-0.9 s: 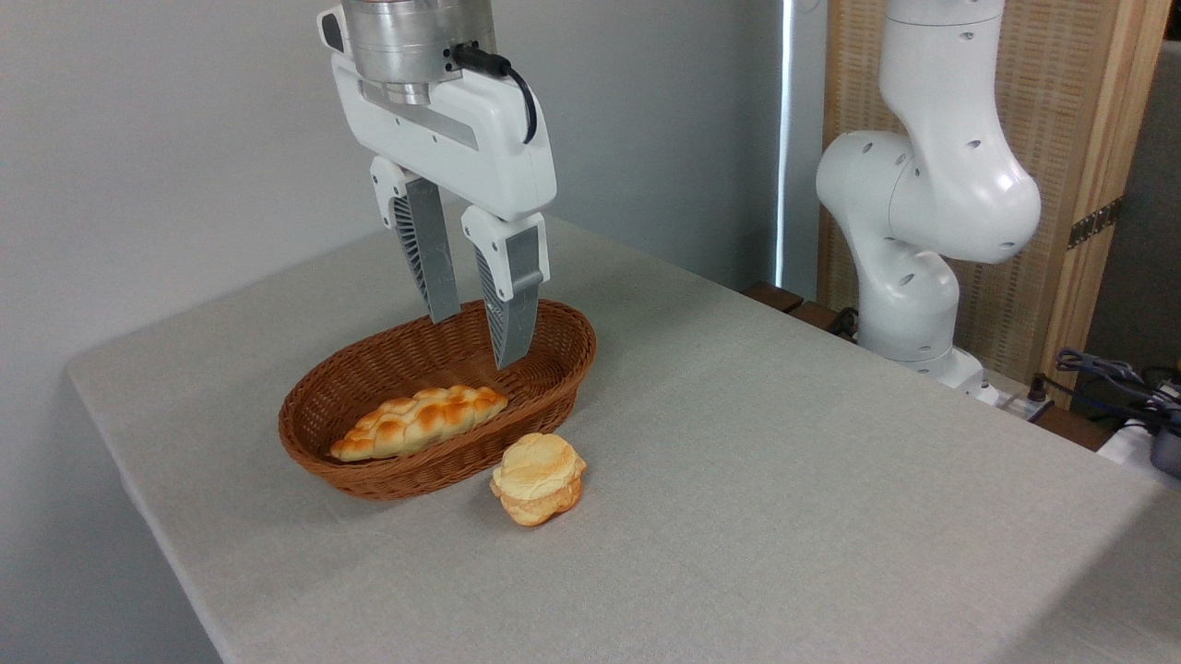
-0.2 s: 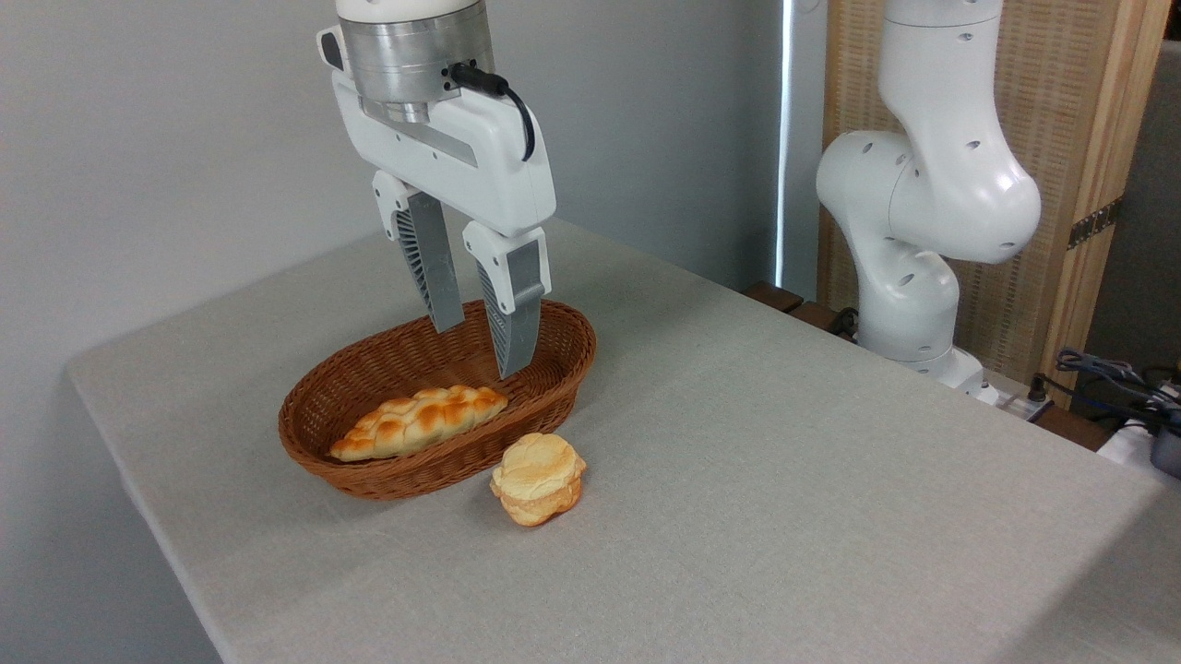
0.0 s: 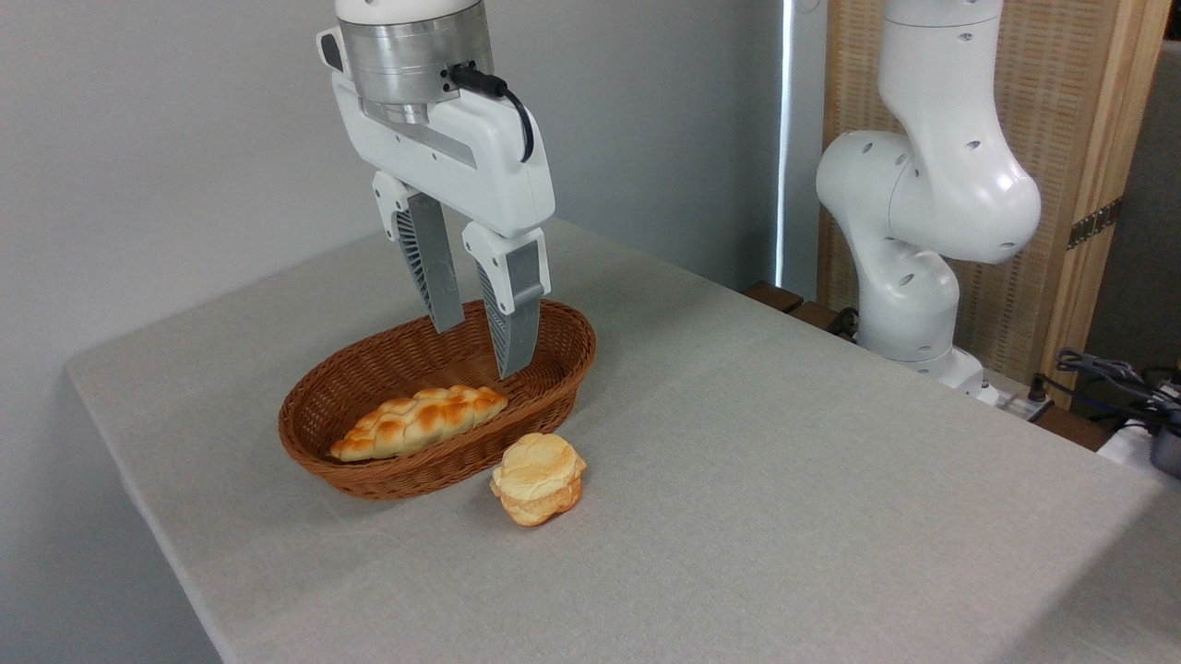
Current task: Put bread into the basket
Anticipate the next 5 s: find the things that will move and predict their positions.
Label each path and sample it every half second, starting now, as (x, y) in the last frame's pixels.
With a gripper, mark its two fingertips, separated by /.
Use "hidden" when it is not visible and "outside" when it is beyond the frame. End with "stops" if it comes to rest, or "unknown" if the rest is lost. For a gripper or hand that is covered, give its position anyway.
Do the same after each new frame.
round bread bun: (539, 480) (539, 480) (539, 480) (539, 480) (539, 480) (535, 480) (529, 478) (525, 473) (498, 435) (454, 383) (414, 348)
robot gripper: (513, 374)/(448, 328) (495, 384)/(491, 326) (524, 443)/(574, 373) (532, 477)/(590, 409) (536, 512)/(597, 446) (527, 527)/(588, 464) (521, 520)/(578, 462) (532, 505)/(564, 471) (513, 462)/(537, 427) (474, 402)/(486, 365) (435, 358)/(428, 321)

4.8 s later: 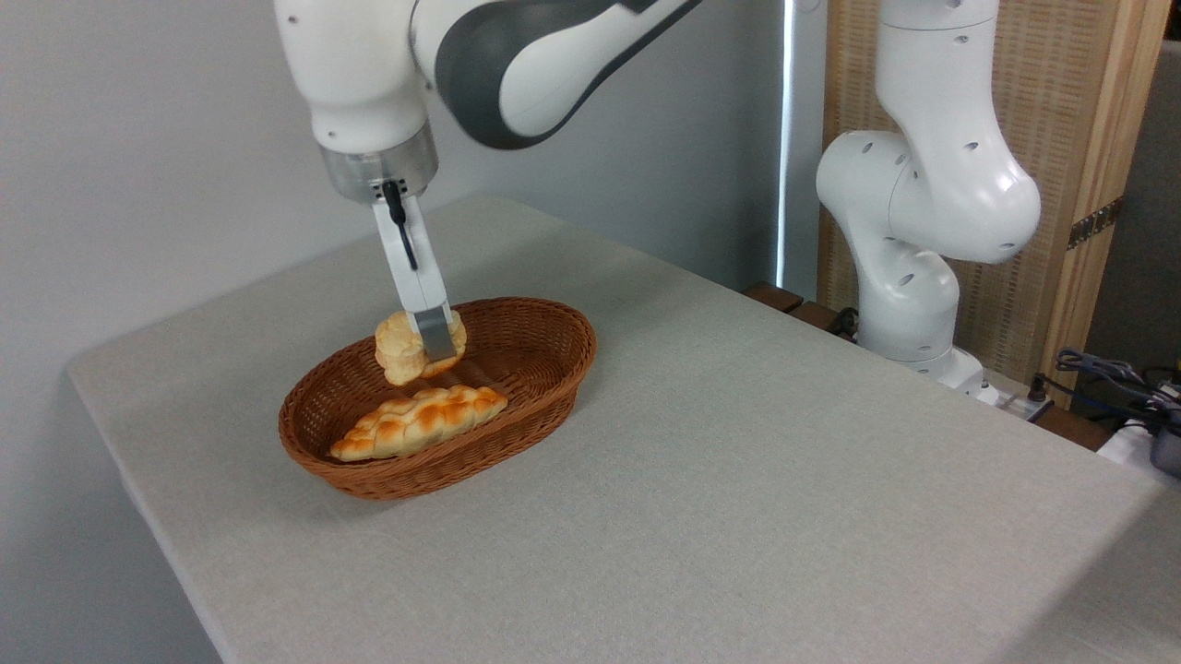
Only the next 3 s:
round bread bun: (419, 345) (408, 353) (399, 360) stops
robot gripper: (441, 358)/(437, 326) (426, 358)/(414, 312) (420, 360)/(398, 304) (451, 369)/(416, 319) (483, 378)/(434, 334) (499, 379)/(442, 338) (493, 369)/(436, 326)

